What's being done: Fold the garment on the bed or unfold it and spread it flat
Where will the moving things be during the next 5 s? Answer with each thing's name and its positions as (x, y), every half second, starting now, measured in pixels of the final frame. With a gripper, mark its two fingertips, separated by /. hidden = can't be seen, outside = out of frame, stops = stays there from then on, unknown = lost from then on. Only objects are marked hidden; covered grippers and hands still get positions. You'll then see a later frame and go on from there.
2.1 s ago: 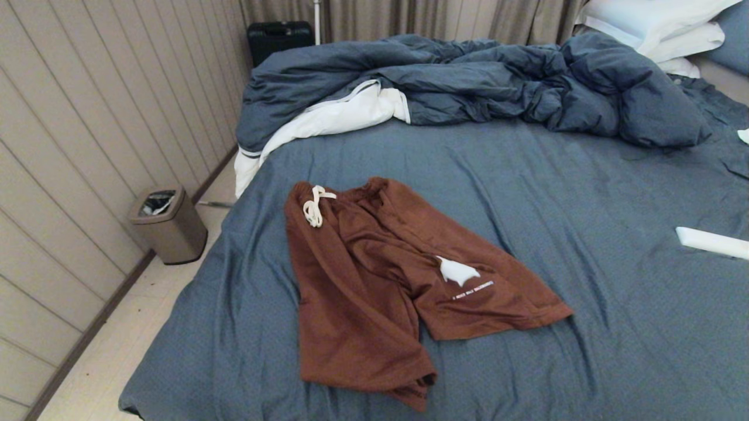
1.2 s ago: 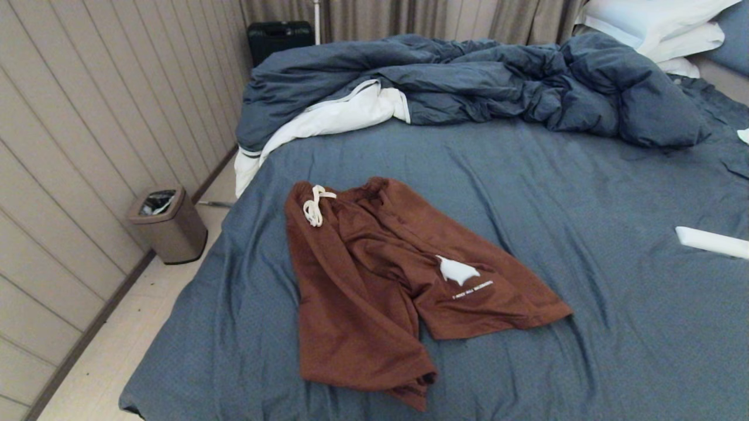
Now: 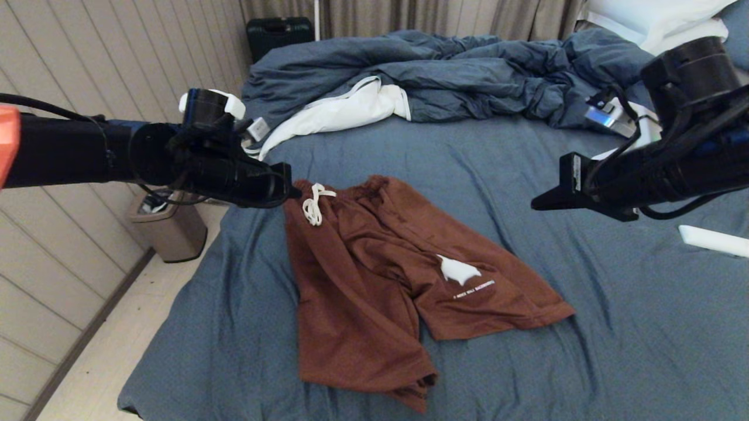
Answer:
brown shorts: (399, 282) (399, 282) (399, 282) (399, 282) (399, 283) (397, 286) (393, 289) (379, 293) (371, 294) stops
robot's left gripper: (298, 199)/(299, 199) (297, 205)/(305, 203) (283, 199)/(311, 192) (284, 218)/(318, 210) (292, 218)/(312, 213) (291, 222)/(293, 222) (257, 251)/(259, 251) (229, 256)/(232, 256) (222, 286)/(226, 285) (205, 270)/(238, 266) (183, 215)/(227, 207)
robot's right gripper: (533, 210)/(534, 210) (521, 199)/(522, 199) (518, 204)/(519, 204) (517, 205)/(518, 206) (516, 205)/(517, 206) (515, 206)/(517, 206) (516, 205)/(517, 206) (511, 210)/(513, 210) (507, 214)/(509, 214) stops

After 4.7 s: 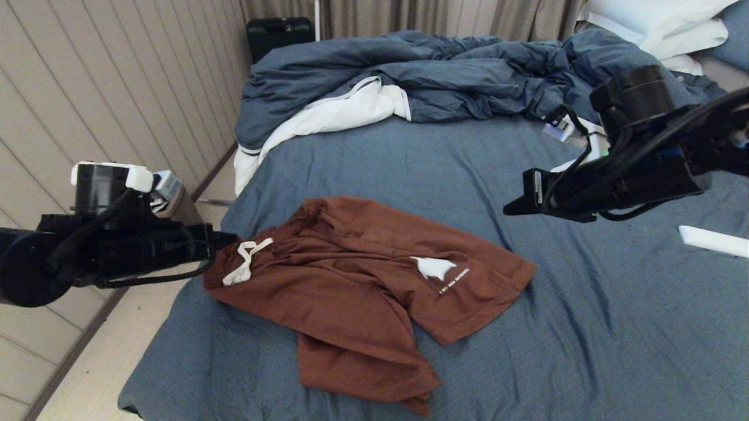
brown shorts: (367, 294) (367, 294) (367, 294) (367, 294) (367, 293) (366, 293) (353, 284) (343, 276) (341, 274) (337, 273) (335, 272)
robot's left gripper: (193, 249)/(234, 243) (201, 197)/(230, 192) (283, 198)/(284, 198) (299, 205)/(325, 209) (302, 207)/(337, 215) (305, 212)/(329, 217) (306, 186)/(308, 186) (295, 171)/(297, 171) (285, 171)/(290, 171) (269, 169)/(298, 167) (258, 163)/(296, 160)
robot's right gripper: (506, 214)/(507, 215) (507, 214)/(508, 214) (507, 215)/(508, 215) (503, 219)/(505, 219) (502, 222)/(503, 222) (497, 224)/(498, 224) (494, 226)/(496, 227) stops

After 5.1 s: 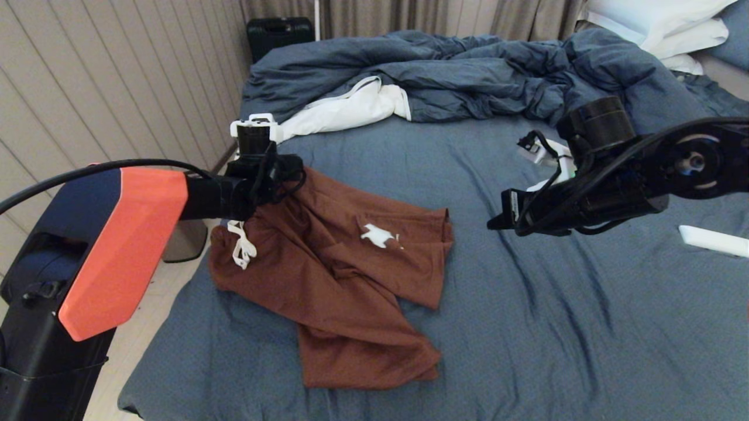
robot's left gripper: (257, 164)/(297, 161) (256, 170)/(299, 168) (265, 186)/(310, 188) (251, 173)/(302, 171) (220, 221)/(249, 220) (201, 269)/(202, 269) (198, 254)/(199, 254) (194, 266)/(195, 266) (196, 268)/(197, 268) stops
robot's right gripper: (490, 229)/(492, 229) (489, 229)/(491, 230) (488, 231)/(489, 231) (487, 231)/(489, 232) (480, 234)/(482, 234) (458, 287)/(460, 287) (470, 304)/(472, 303) (474, 348)/(478, 346) (430, 359)/(465, 342) (391, 365)/(435, 344) (396, 370)/(420, 358)

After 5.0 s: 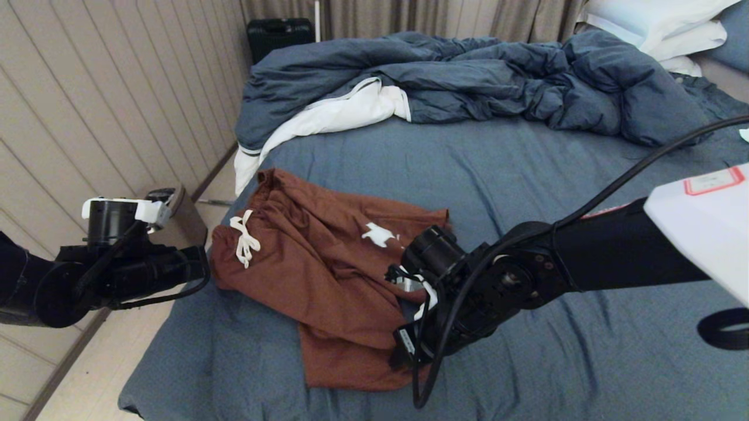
brown shorts: (335, 274) (342, 267) (358, 261) (383, 259) (395, 259) stops
robot's left gripper: (202, 269)/(203, 268) (201, 268)/(202, 268) (201, 269)/(202, 269) (201, 269)/(202, 269) (200, 271)/(201, 270) (199, 269)/(200, 269) (206, 269)/(207, 269) (259, 270)/(259, 270) (256, 248)/(257, 248) (256, 262)/(279, 256) (270, 282)/(310, 272)
robot's right gripper: (396, 370)/(420, 358) (425, 344)/(427, 343) (473, 298)/(475, 297) (510, 273)/(513, 272) (508, 275)/(527, 272) (507, 272)/(546, 267) (540, 286)/(564, 280) (530, 295)/(532, 295) (518, 298)/(520, 298) (517, 306)/(519, 305) (513, 305)/(515, 304)

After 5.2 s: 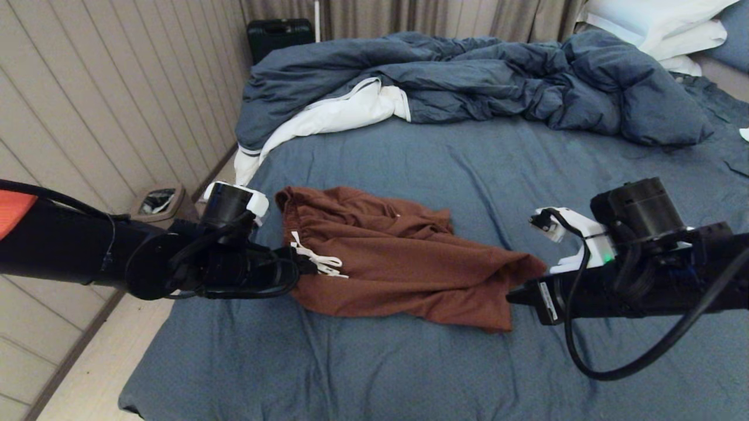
brown shorts: (396, 260) (396, 259) (396, 259) (396, 260) (396, 261) (396, 261) (396, 261) (396, 261) (396, 260) (397, 260) (397, 277)
robot's left gripper: (273, 284)/(314, 273) (290, 273)/(291, 273) (287, 270)/(288, 269) (285, 276)/(286, 276) (286, 281)/(287, 280) (287, 281)/(288, 281) (287, 280)/(288, 280) (288, 279)/(289, 279) (288, 278)/(289, 277) (286, 278)/(287, 277) (272, 302)/(273, 301)
robot's right gripper: (510, 303)/(512, 302) (510, 304)/(511, 304) (505, 310)/(506, 310) (501, 337)/(518, 332) (486, 342)/(521, 333) (479, 343)/(520, 333) (471, 332)/(514, 322) (472, 333)/(517, 322) (487, 330)/(510, 324) (500, 326)/(502, 325) (532, 356)/(534, 355)

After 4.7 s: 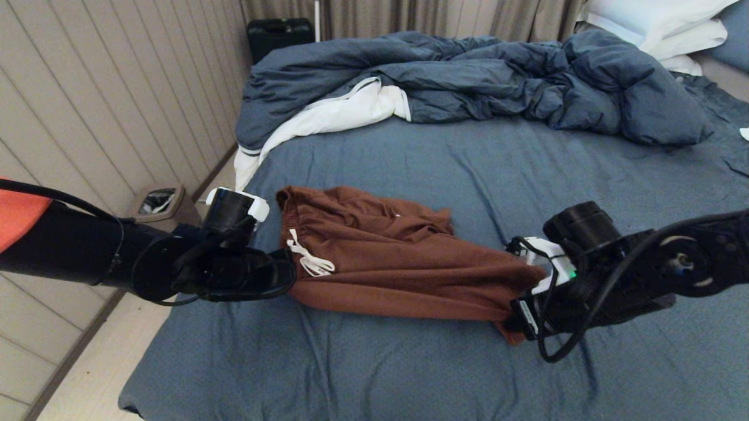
brown shorts: (398, 261) (396, 290) (394, 322) (389, 341) (389, 307) (385, 275) (375, 259) (366, 260) stops
robot's left gripper: (283, 282)/(284, 281) (258, 323)/(259, 323) (234, 357)/(235, 357) (201, 396)/(202, 396) (196, 338)/(198, 337) (209, 252)/(210, 251) (231, 236)/(232, 236) (237, 237)/(250, 232) (222, 238)/(261, 224) (210, 228)/(259, 210) (190, 211)/(246, 188)
robot's right gripper: (512, 331)/(514, 331) (554, 380)/(556, 379) outside outside (622, 384)/(624, 383) (532, 247)/(533, 247) (466, 211)/(468, 210) (451, 227)/(452, 227) (440, 226)/(458, 222) (434, 218)/(467, 211) (445, 194)/(487, 190)

